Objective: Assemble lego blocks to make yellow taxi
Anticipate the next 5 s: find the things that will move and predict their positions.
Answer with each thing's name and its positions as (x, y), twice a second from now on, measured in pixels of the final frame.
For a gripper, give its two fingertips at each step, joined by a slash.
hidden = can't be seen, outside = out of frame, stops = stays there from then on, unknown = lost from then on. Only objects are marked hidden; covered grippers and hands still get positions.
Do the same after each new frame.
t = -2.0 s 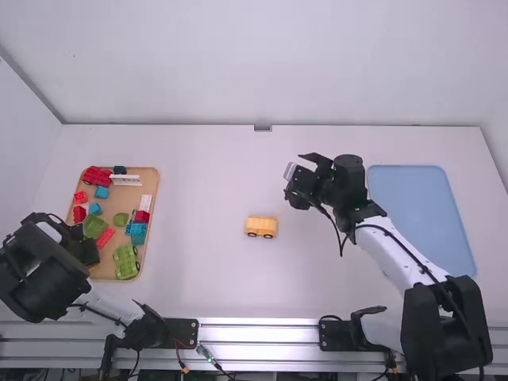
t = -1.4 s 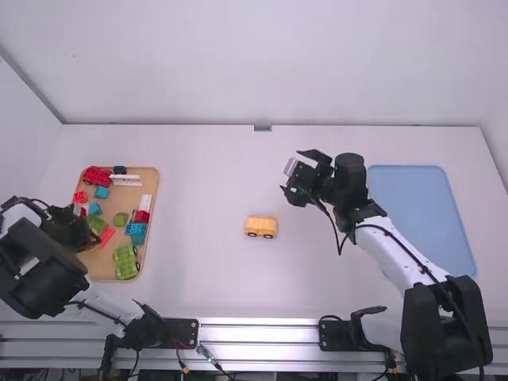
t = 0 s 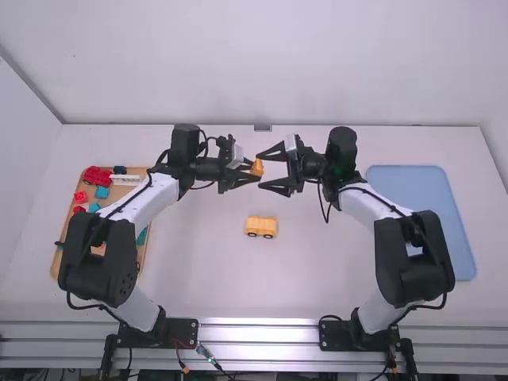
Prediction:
yellow lego roof block: (256, 167) (257, 167) hidden hidden hidden hidden hidden (300, 230) stops
robot's left gripper: (259, 168)/(260, 176) (260, 168)/(260, 177) (260, 169)/(260, 178) (252, 161)/(258, 189) (240, 156)/(252, 183) (239, 157)/(251, 184) (238, 159)/(251, 186) (238, 163)/(250, 190) (248, 193)/(250, 223) (255, 205)/(252, 235) (255, 208)/(252, 238)
robot's right gripper: (260, 184)/(258, 158) (257, 178)/(257, 160) (255, 172)/(256, 163) (271, 170)/(276, 165) (293, 217)/(296, 209) (295, 231)/(296, 223) (293, 240)/(296, 212) (295, 224)/(298, 193) (296, 235)/(302, 205) (302, 241)/(308, 212) (299, 234)/(301, 216)

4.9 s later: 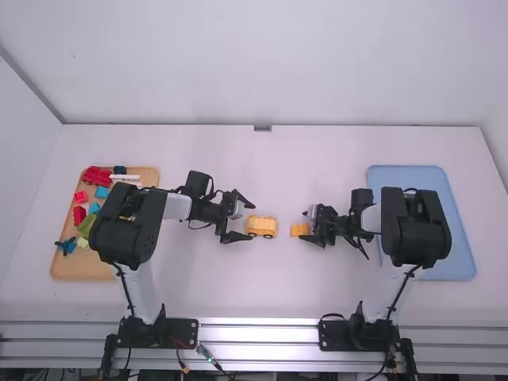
yellow lego roof block: (300, 230) (300, 229) (300, 229) (298, 227) (287, 224) (277, 214) (271, 218) (269, 221) stops
robot's left gripper: (255, 208)/(252, 237) (254, 210)/(252, 240) (254, 208)/(252, 239) (254, 211)/(252, 241) (262, 215)/(259, 245) (262, 219)/(260, 241) (262, 217)/(260, 240) (264, 223)/(263, 237) stops
robot's right gripper: (299, 235)/(302, 215) (300, 237)/(301, 223) (300, 236)/(301, 225) (299, 232)/(300, 225) (289, 228)/(287, 221) (279, 223)/(277, 215) (272, 224)/(272, 215) (271, 227)/(271, 218) (269, 227)/(269, 218) (264, 230)/(264, 221) (264, 230)/(264, 221)

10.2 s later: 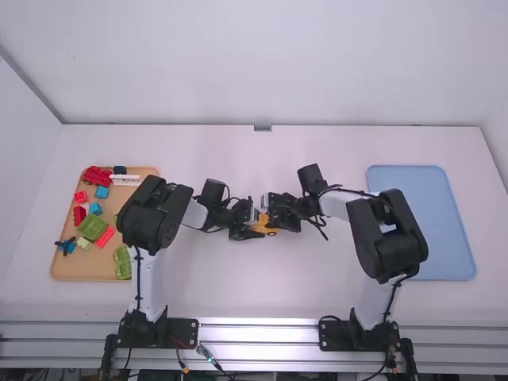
robot's left gripper: (264, 218)/(264, 234) (264, 217)/(263, 234) (263, 217)/(263, 233) (263, 217)/(263, 233) (263, 217)/(263, 233) (263, 217)/(263, 233) (264, 217)/(263, 233) (264, 217)/(263, 233) (264, 211)/(263, 239) (253, 214)/(254, 240) (246, 191)/(248, 219)
robot's right gripper: (267, 225)/(266, 217) (266, 225)/(266, 217) (265, 225)/(265, 217) (265, 226)/(264, 218) (264, 225)/(264, 217) (264, 225)/(264, 217) (263, 230)/(263, 217) (263, 227)/(262, 210) (278, 227)/(279, 198) (268, 237)/(270, 207) (260, 234)/(263, 205)

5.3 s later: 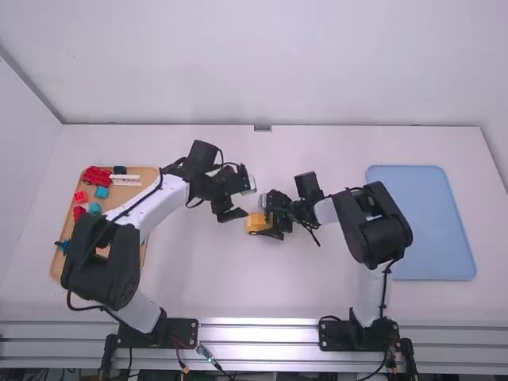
yellow wheeled lego car base: (261, 225) (260, 221) (294, 204) (382, 182) (412, 210) (410, 214) (409, 219) hidden hidden hidden (409, 219)
yellow lego roof block: (264, 219) (264, 216) (297, 198) (384, 179) (414, 209) hidden hidden hidden hidden hidden (414, 217)
robot's left gripper: (241, 184)/(246, 214) (212, 165)/(235, 188) (185, 165)/(216, 177) (181, 164)/(212, 174) (181, 162)/(213, 172) (184, 169)/(214, 181) (197, 144)/(228, 160) (186, 123)/(217, 135) (145, 126)/(171, 128) (150, 163)/(162, 164) (159, 199)/(159, 199)
robot's right gripper: (258, 232)/(259, 203) (256, 229)/(257, 213) (287, 212)/(292, 197) (372, 189)/(388, 182) (403, 207)/(424, 210) (392, 210)/(424, 217) (358, 158)/(395, 152) (344, 144)/(381, 130) (370, 146)/(399, 144) (373, 183)/(385, 183) (370, 209)/(370, 209)

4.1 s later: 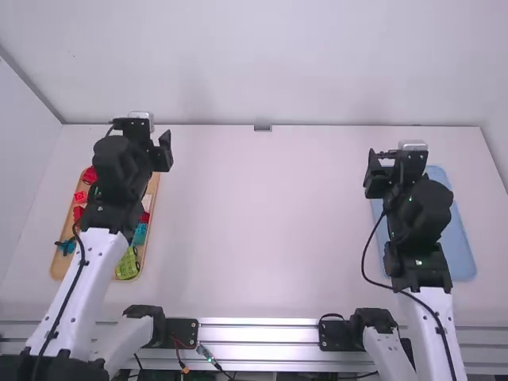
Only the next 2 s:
robot's left gripper: (145, 131)/(168, 133) (152, 172)/(161, 172) (160, 204)/(160, 204) (165, 221)/(165, 221) (162, 218)/(162, 218)
robot's right gripper: (372, 151)/(398, 150) (373, 190)/(382, 190) (369, 212)/(369, 212) (365, 219)/(365, 219) (365, 219)/(365, 219)

